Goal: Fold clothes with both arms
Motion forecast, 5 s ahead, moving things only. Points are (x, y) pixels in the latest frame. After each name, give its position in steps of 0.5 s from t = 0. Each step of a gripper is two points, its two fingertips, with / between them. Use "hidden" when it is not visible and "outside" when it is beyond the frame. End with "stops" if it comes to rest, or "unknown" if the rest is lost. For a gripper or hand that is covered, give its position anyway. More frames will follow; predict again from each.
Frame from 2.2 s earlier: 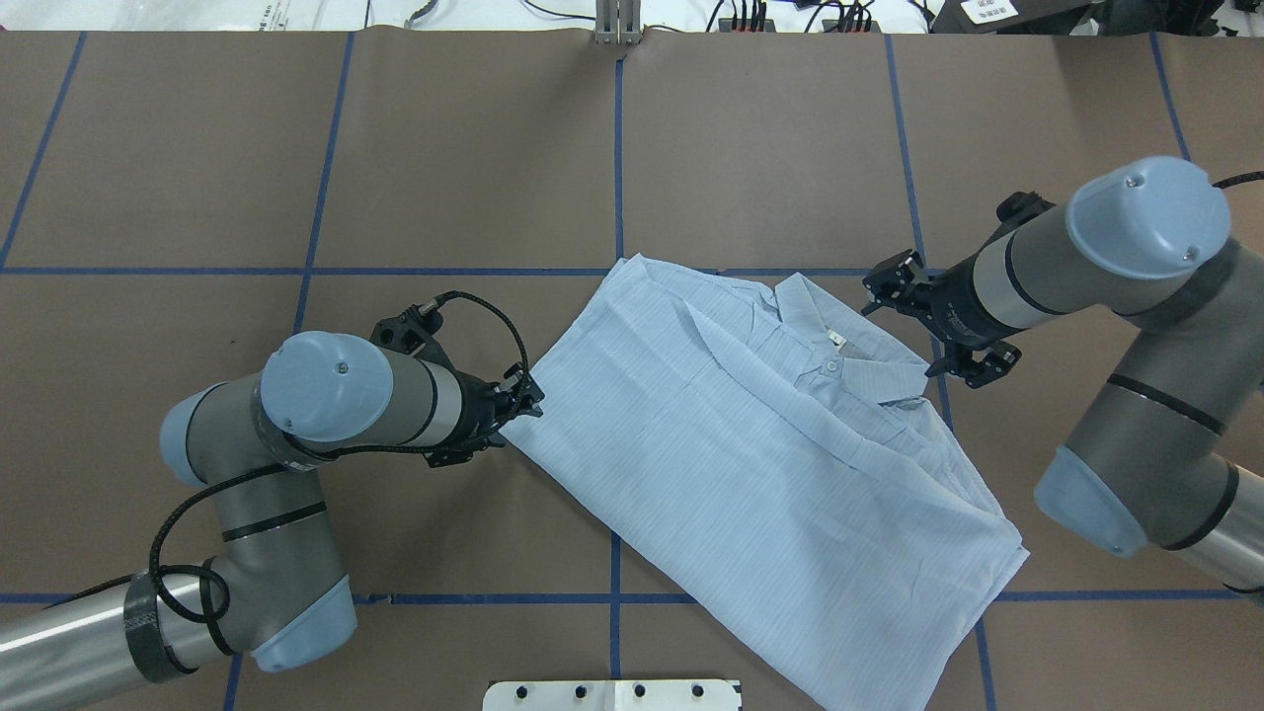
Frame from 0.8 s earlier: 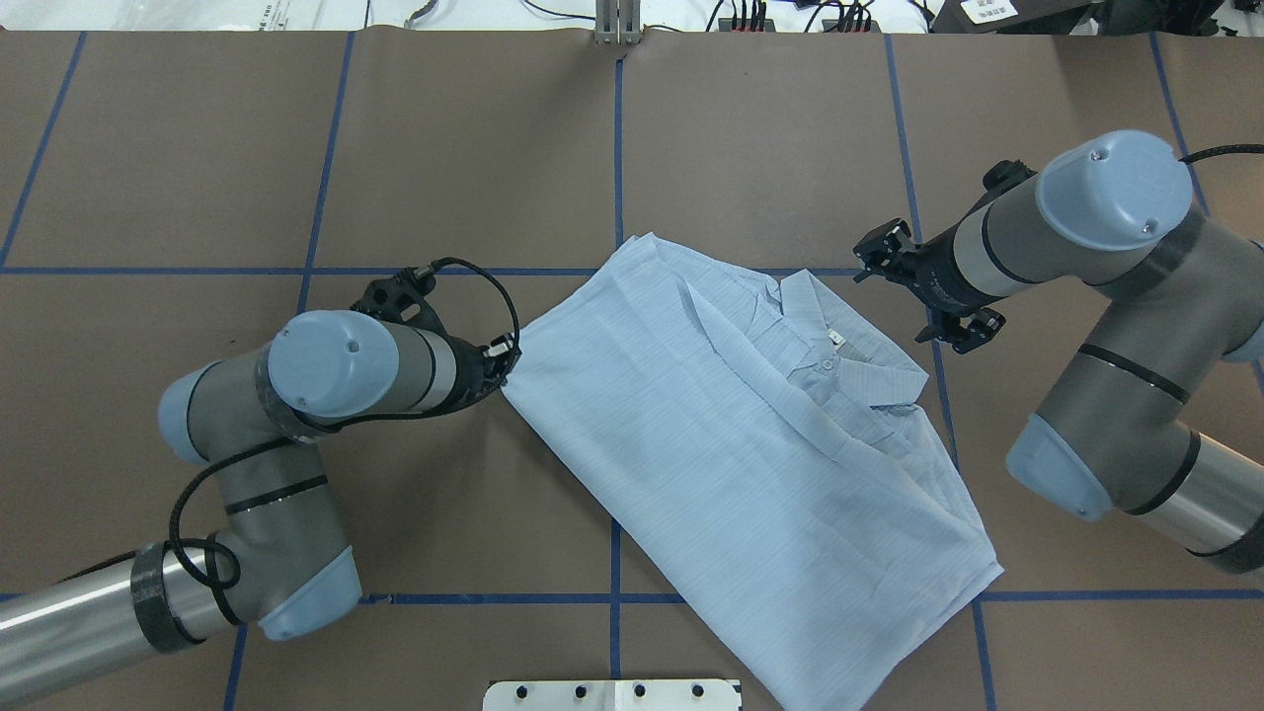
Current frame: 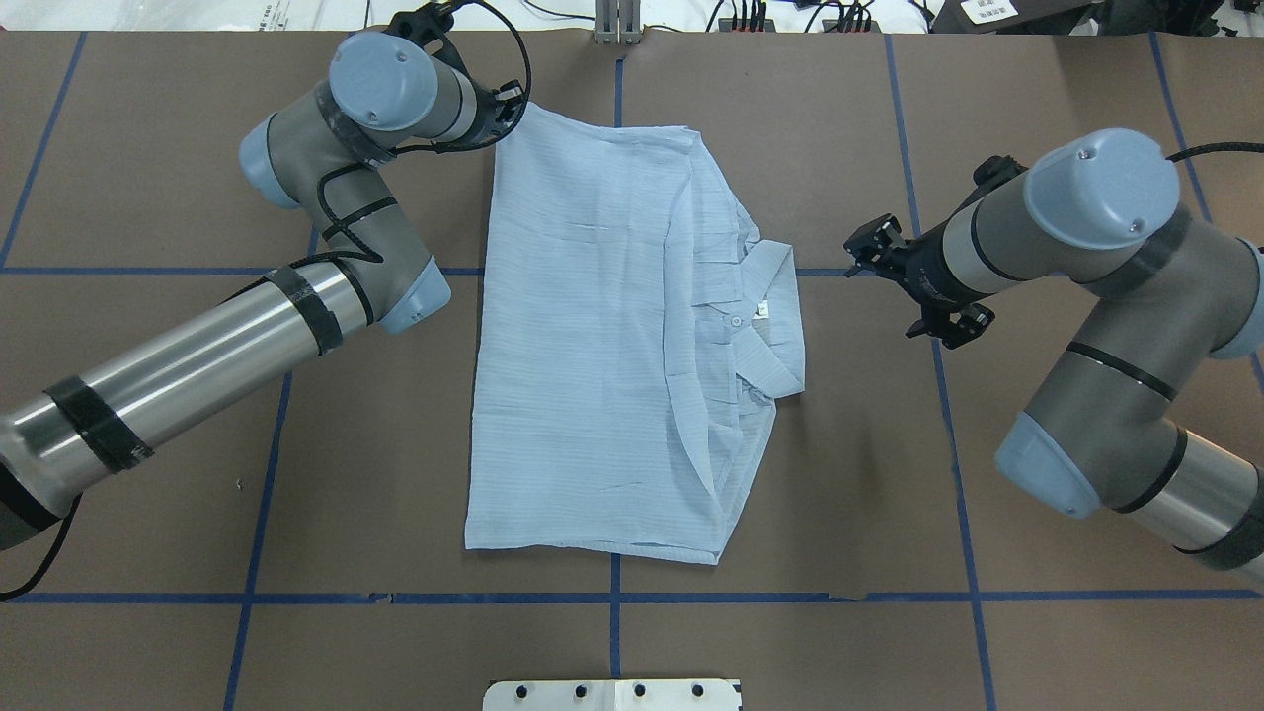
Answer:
robot's left gripper: (503, 128)/(504, 127) (472, 150)/(510, 127) (426, 175)/(465, 151) (406, 185)/(445, 160) stops
robot's right gripper: (850, 275)/(907, 329) (771, 318)/(831, 365) (696, 402)/(770, 426) (678, 439)/(755, 435) (674, 442)/(746, 424) (741, 431)/(810, 403) (793, 432)/(867, 406) (743, 463)/(822, 472) (677, 513)/(735, 569) (684, 526)/(720, 590) (689, 524)/(721, 588)

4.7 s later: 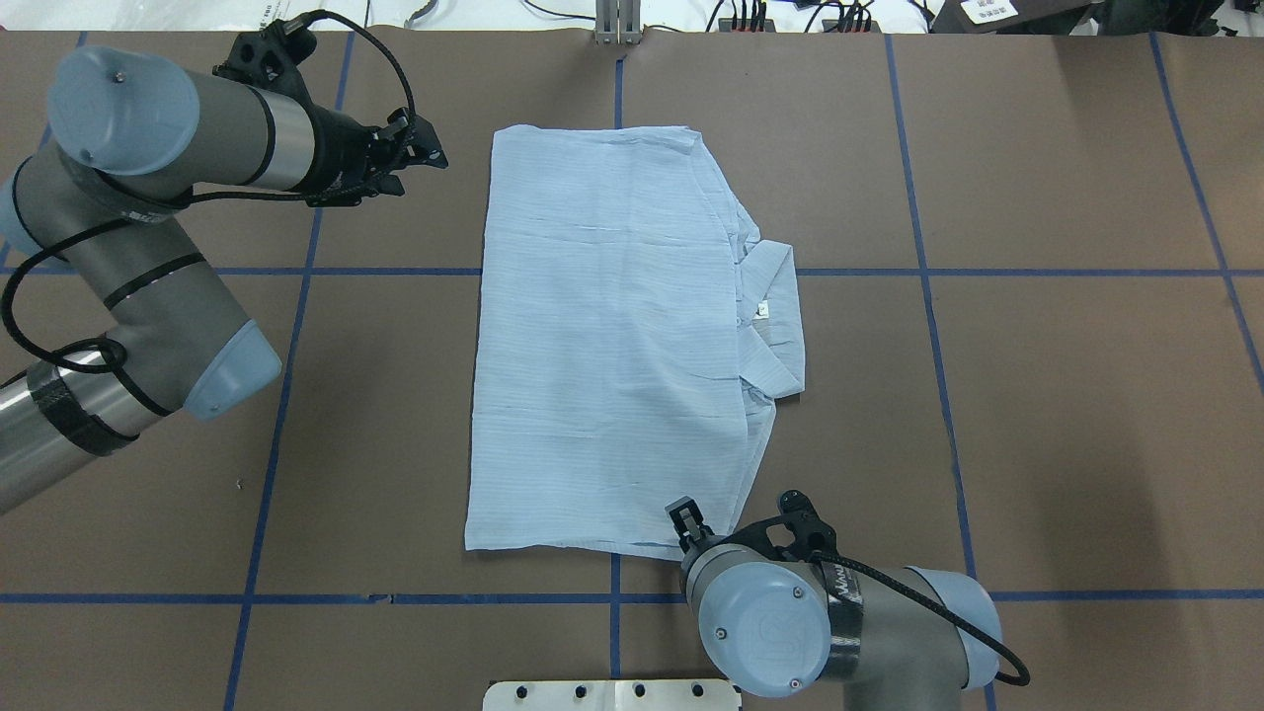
robot's left gripper: (404, 185)/(444, 160) (406, 181)/(446, 156) (401, 185)/(441, 159) (398, 188)/(438, 163) (397, 188)/(437, 162) (398, 191)/(438, 164) (388, 294)/(424, 264) (464, 461)/(494, 428) (470, 543)/(503, 512) (473, 562)/(504, 533) (479, 563)/(499, 543)
robot's right gripper: (687, 527)/(720, 590) (688, 523)/(720, 586) (677, 515)/(708, 577) (676, 516)/(708, 577) (683, 529)/(696, 553) (683, 518)/(683, 519) stops

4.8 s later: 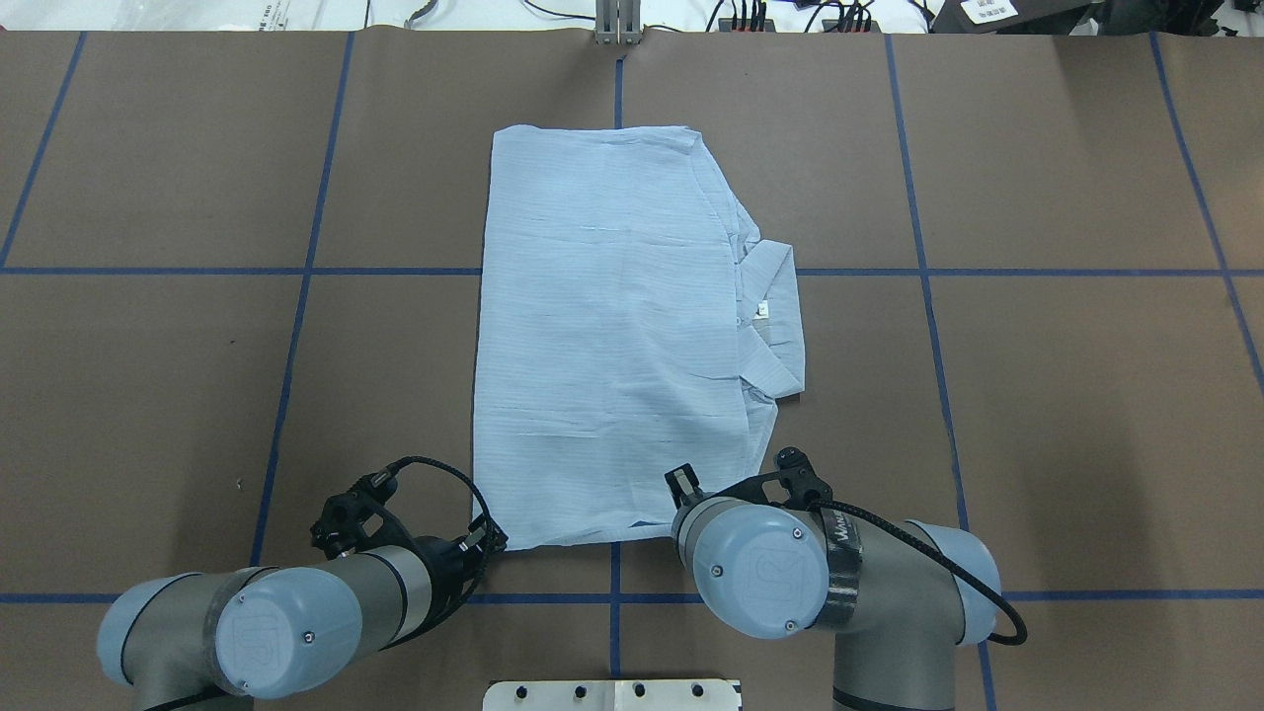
light blue shirt: (618, 342) (618, 340) (619, 339) (624, 350) (629, 361) (634, 368) (630, 329) (627, 306) (626, 285) stops
robot's left gripper: (476, 565)/(503, 540) (490, 553)/(490, 553) (497, 552)/(497, 552) (518, 573)/(518, 573) (515, 570)/(515, 570) (518, 424)/(518, 424) (508, 287)/(508, 287) (502, 195)/(502, 195) (484, 163)/(485, 162) (456, 178)/(478, 158) (392, 192)/(421, 179)
robot's right gripper: (692, 520)/(692, 521) (692, 519)/(693, 520) (695, 517)/(695, 518) (715, 534)/(715, 535) (741, 542)/(742, 543) (728, 409)/(729, 410) (696, 277)/(697, 277) (679, 210)/(679, 211) (673, 191)/(674, 193) (683, 149)/(715, 179) (764, 130)/(823, 161)

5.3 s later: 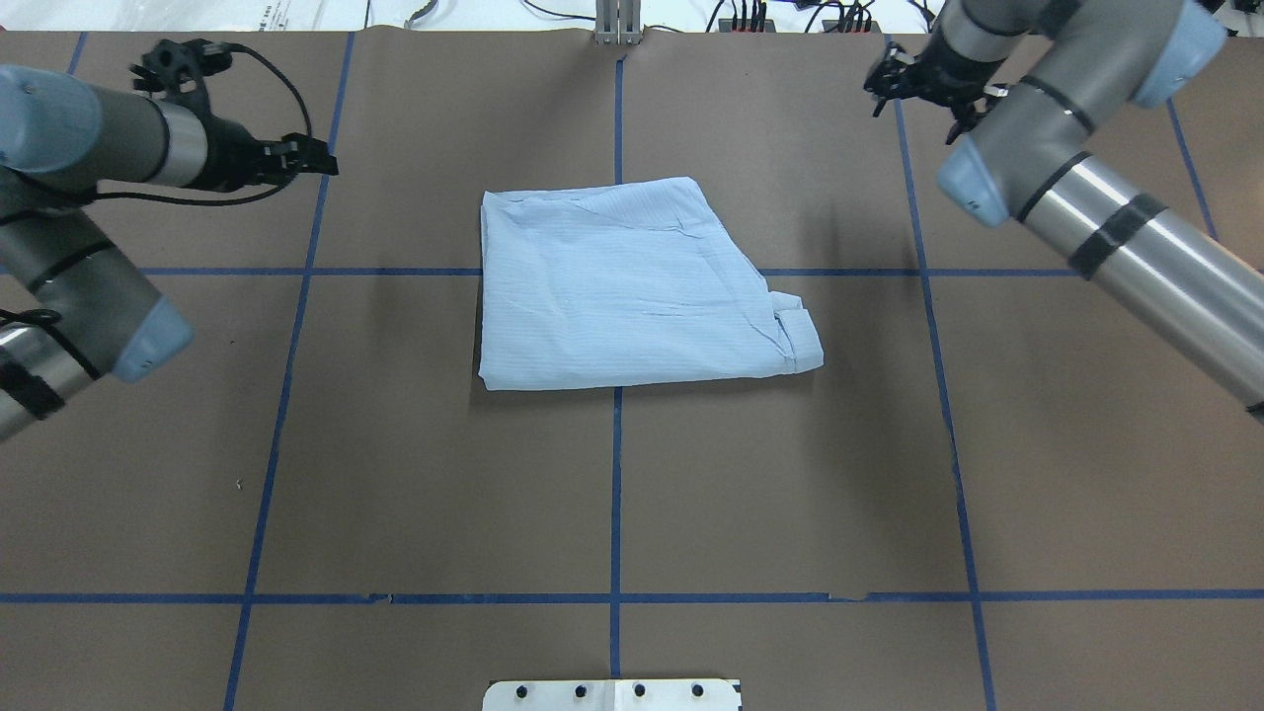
robot's left gripper: (285, 176)/(329, 168) outside/(60, 170) outside outside outside outside outside outside outside outside outside
robot's right gripper: (882, 114)/(948, 138) (1130, 125)/(1207, 136) outside outside outside outside outside outside outside outside outside

